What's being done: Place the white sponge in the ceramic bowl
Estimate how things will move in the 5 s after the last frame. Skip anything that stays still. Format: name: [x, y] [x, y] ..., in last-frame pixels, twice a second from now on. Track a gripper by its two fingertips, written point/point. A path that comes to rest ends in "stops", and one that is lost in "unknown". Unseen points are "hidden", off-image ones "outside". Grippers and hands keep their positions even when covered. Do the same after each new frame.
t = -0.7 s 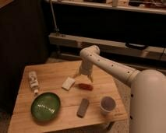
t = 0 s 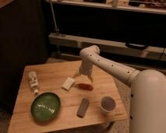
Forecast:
robot's right gripper: [90, 81]/[74, 77] [90, 81]/[74, 77] [90, 81]/[74, 77] [92, 82]/[76, 79] [93, 84]/[77, 81] [95, 85]/[79, 83] [97, 87]/[81, 85] [97, 87]/[81, 86] [98, 88]/[81, 87] [98, 89]/[82, 88] [98, 90]/[82, 89]

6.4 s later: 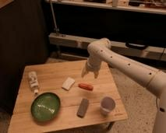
white sponge: [68, 84] [68, 84] [68, 84] [68, 85] [68, 85] [67, 85] [67, 86] [65, 87] [63, 88] [60, 90] [58, 91]
robot's right gripper: [97, 77]/[79, 75] [82, 68]/[65, 65] [75, 72]/[59, 71] [73, 79]/[58, 78] [76, 81]/[62, 79] [71, 81]/[65, 81] [67, 82]/[66, 82] [67, 82]/[66, 82] [64, 83]/[63, 83] [60, 85]/[59, 85] [58, 86]/[56, 86]

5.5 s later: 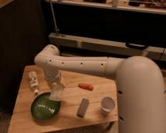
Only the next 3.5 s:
white sponge: [56, 93] [56, 92] [52, 93] [48, 93] [45, 95] [48, 97] [46, 98] [48, 98]
robot's right gripper: [56, 87]/[53, 87] [62, 87]/[48, 87] [60, 88]/[45, 88] [51, 89]/[46, 89] [42, 90]/[41, 91] [50, 92]/[41, 95] [54, 89]/[34, 95] [57, 89]/[32, 95]

